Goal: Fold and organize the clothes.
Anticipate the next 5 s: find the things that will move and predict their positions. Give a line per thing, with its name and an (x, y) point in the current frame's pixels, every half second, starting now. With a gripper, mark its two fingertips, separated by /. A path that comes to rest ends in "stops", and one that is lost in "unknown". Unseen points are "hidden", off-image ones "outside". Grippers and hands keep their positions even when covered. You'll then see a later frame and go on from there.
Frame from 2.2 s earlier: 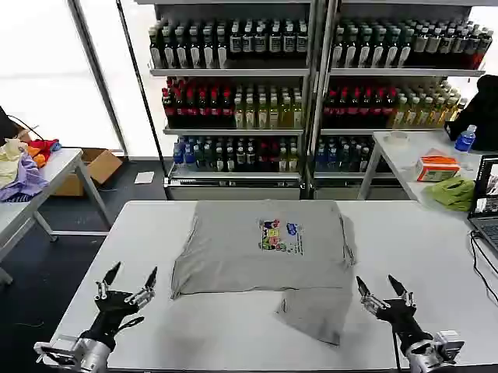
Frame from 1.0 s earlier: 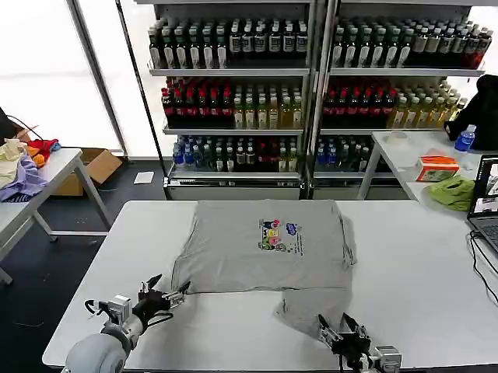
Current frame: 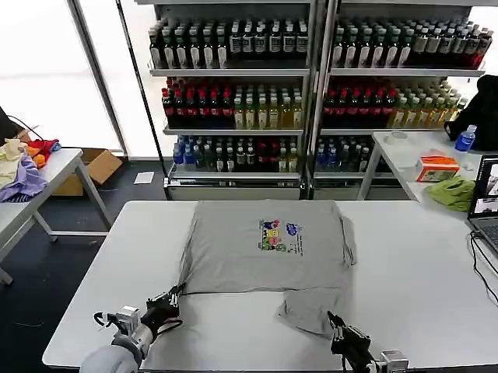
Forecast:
gray printed shirt: (271, 254) (265, 262) (257, 274) (254, 271) (254, 254) (255, 253) (255, 251) (255, 251) (256, 252) (257, 262) (258, 275)
robot's left gripper: (183, 286)/(184, 287) (173, 288)/(173, 288) (155, 314)/(155, 314) (153, 299)/(153, 299) (159, 268)/(160, 268) (161, 260)/(184, 264) (146, 254)/(170, 257) (145, 272)/(170, 275) (162, 281)/(163, 281) (164, 282)/(165, 282) (160, 299)/(161, 299)
robot's right gripper: (330, 310)/(330, 310) (337, 335)/(337, 335) (336, 352)/(336, 352) (338, 306)/(338, 306) (342, 261)/(342, 261) (318, 244)/(343, 242) (324, 249)/(350, 246) (335, 276)/(342, 276) (338, 289)/(338, 289) (338, 292)/(338, 292) (345, 302)/(345, 302)

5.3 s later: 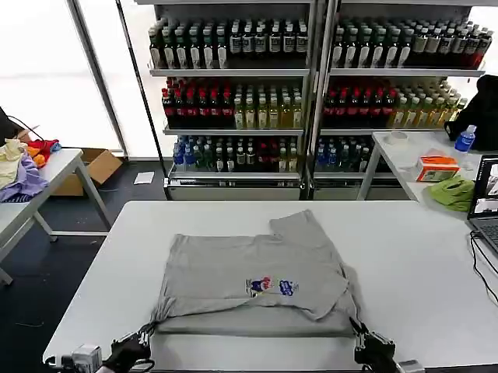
gray printed shirt: (259, 283) (259, 291) (259, 291) (259, 291) (259, 291) (259, 289) (258, 288) (255, 285) (254, 283) (254, 296) (258, 303)
robot's left gripper: (156, 319)/(156, 319) (121, 328)/(151, 328) (115, 277)/(143, 280) (149, 242)/(172, 247) (160, 242)/(181, 247) (180, 247)/(180, 248) (180, 245)/(180, 245) (175, 235)/(176, 235) (167, 232)/(168, 233) (164, 250)/(164, 251) (154, 285)/(179, 293)
robot's right gripper: (355, 321)/(355, 321) (351, 313)/(381, 309) (346, 255)/(372, 249) (321, 228)/(342, 223) (301, 228)/(320, 223) (306, 228)/(306, 228) (304, 228)/(304, 228) (308, 222)/(308, 222) (322, 219)/(322, 219) (336, 250)/(336, 250) (333, 285)/(357, 282)

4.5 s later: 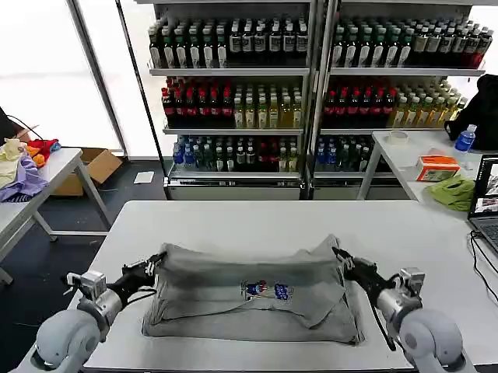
gray printed shirt: (254, 296) (258, 303) (261, 308) (262, 307) (263, 307) (229, 304) (186, 300) (157, 297) (186, 299) (197, 300) (196, 301)
robot's left gripper: (164, 250)/(164, 251) (154, 285)/(179, 293) (134, 285)/(161, 290) (145, 292)/(172, 293) (171, 301)/(171, 301) (169, 297)/(169, 297) (90, 277)/(90, 277) (88, 257)/(88, 257) (186, 260)/(187, 260) (208, 278)/(234, 282) (201, 263)/(228, 268)
robot's right gripper: (336, 250)/(336, 250) (333, 285)/(357, 282) (361, 267)/(388, 264) (381, 271)/(409, 268) (385, 269)/(414, 267) (390, 265)/(420, 263) (386, 262)/(415, 260) (384, 264)/(413, 262) (385, 267)/(414, 265) (386, 266)/(416, 265) (382, 266)/(411, 264)

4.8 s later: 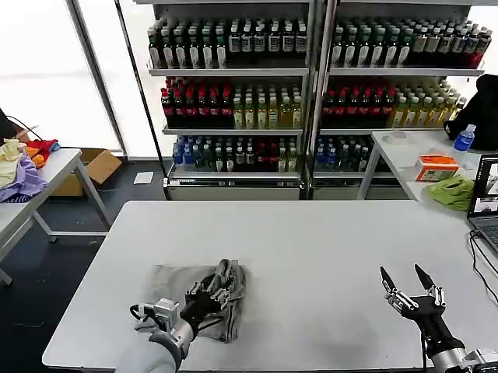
gray printed shirt: (196, 301) (196, 301) (197, 301) (197, 301) (194, 300) (143, 289) (100, 275) (128, 272) (177, 275) (202, 277) (202, 277)
robot's left gripper: (211, 276)/(237, 281) (166, 255)/(194, 258) (143, 270)/(169, 270) (155, 288)/(164, 288) (162, 287)/(162, 287) (126, 271)/(126, 271) (49, 242)/(50, 242) (133, 248)/(133, 248) (203, 255)/(227, 251) (241, 253)/(265, 250) (183, 226)/(209, 224)
robot's right gripper: (384, 266)/(413, 265) (379, 269)/(408, 267) (378, 268)/(407, 267) (377, 267)/(406, 265) (378, 267)/(407, 265) (382, 265)/(411, 263) (381, 265)/(409, 263) (383, 269)/(411, 268) (372, 272)/(400, 271) (344, 271)/(370, 269) (277, 256)/(298, 255)

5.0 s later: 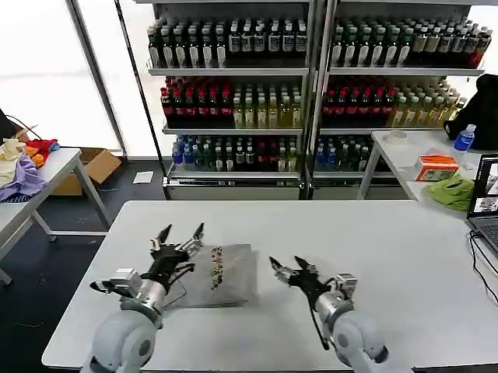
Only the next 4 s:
gray printed shirt: (202, 277) (209, 279) (217, 281) (228, 282) (241, 282) (253, 283) (259, 283) stops
robot's left gripper: (183, 226)/(209, 224) (140, 224)/(170, 223) (131, 230)/(161, 229) (134, 232)/(164, 231) (142, 230)/(171, 228) (144, 232)/(173, 231) (152, 240)/(180, 239) (152, 241)/(181, 240) (145, 240)/(174, 240)
robot's right gripper: (277, 256)/(298, 255) (241, 269)/(241, 269) (240, 272)/(240, 272) (271, 280)/(290, 276) (305, 275)/(327, 270) (284, 253)/(308, 248) (248, 266)/(272, 261) (262, 247)/(287, 241) (349, 239)/(376, 238)

